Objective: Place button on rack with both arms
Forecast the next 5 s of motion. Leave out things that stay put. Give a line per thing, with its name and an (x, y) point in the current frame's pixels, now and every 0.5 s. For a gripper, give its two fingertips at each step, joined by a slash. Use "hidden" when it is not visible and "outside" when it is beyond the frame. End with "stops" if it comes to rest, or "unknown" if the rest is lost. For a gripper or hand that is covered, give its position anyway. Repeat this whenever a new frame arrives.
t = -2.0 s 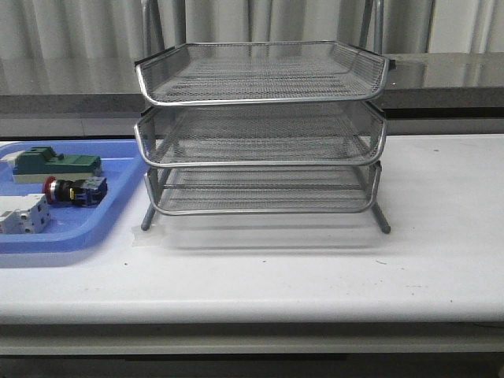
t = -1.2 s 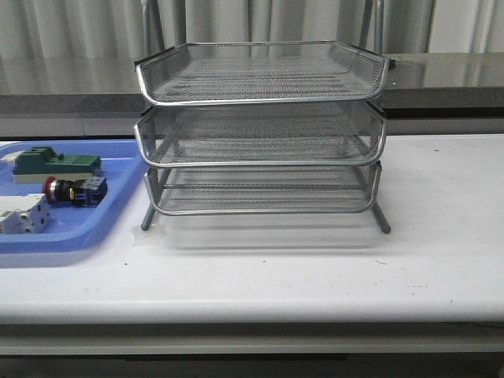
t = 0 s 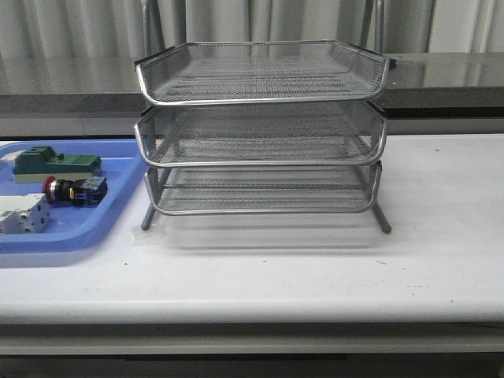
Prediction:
silver wire mesh tray: (261, 134) (261, 134) (261, 134) (261, 134) (261, 134) (261, 140) (262, 159) (261, 165) stops
robot's right gripper: outside (475, 101)/outside (393, 133)/(423, 160) (361, 150)/(387, 173) (351, 158)/(367, 171) (357, 176)/(368, 186) (392, 226)/(405, 238) (390, 223)/(429, 254) (429, 168)/(476, 197) (473, 205)/outside outside

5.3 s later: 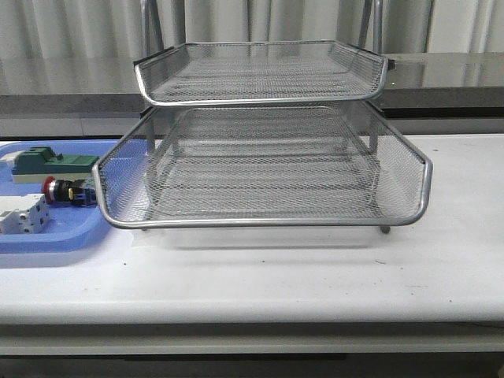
robot's left gripper: outside outside outside outside outside outside outside outside/(29, 63) (61, 135)/(75, 153) (72, 179)/(82, 197) (76, 200)/(84, 217)

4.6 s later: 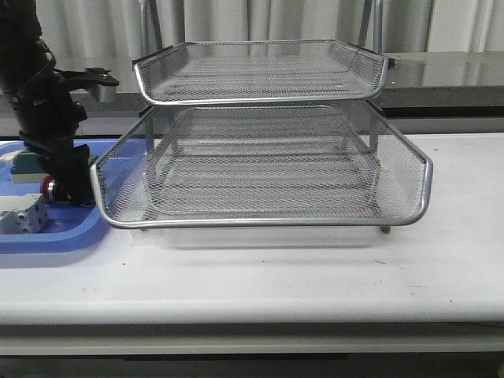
red push button switch: (75, 191) (72, 194) (68, 148) (49, 59) (65, 13) (183, 70) (249, 147) (252, 173) (253, 183) stops
robot's left gripper: (73, 180)/(83, 198) (77, 201)/(84, 216) (78, 154)/(85, 164) (47, 51)/(57, 60) outside/(72, 1) (216, 94)/(223, 107) (271, 138)/(284, 161) (274, 119)/(290, 142) (158, 6)/(180, 15) outside outside

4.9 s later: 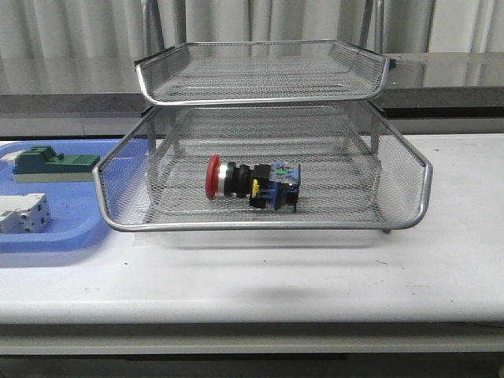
red push button switch: (253, 183) (253, 183) (253, 183) (253, 183) (253, 183) (253, 183) (253, 183) (253, 182) (251, 170) (257, 140) (259, 140)
silver wire mesh tray: (262, 169) (262, 169) (262, 169) (262, 169) (262, 169) (262, 169) (262, 169) (262, 168) (261, 158) (262, 138) (262, 137)
robot's right gripper: outside outside outside outside outside outside (407, 197)/(407, 197) (317, 284)/(317, 284) (286, 249)/(286, 249) (278, 203)/(278, 203) (278, 213)/(278, 213)

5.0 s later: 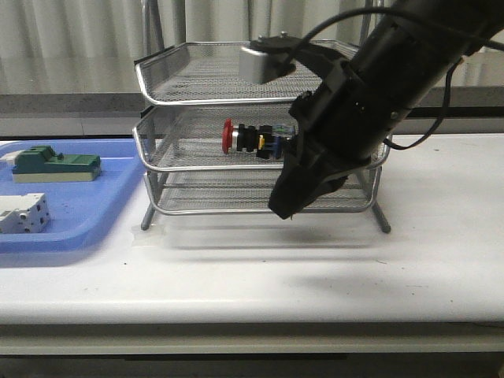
robot's right gripper: (278, 212)/(278, 212) (333, 95)/(333, 95) outside outside outside outside outside outside stops

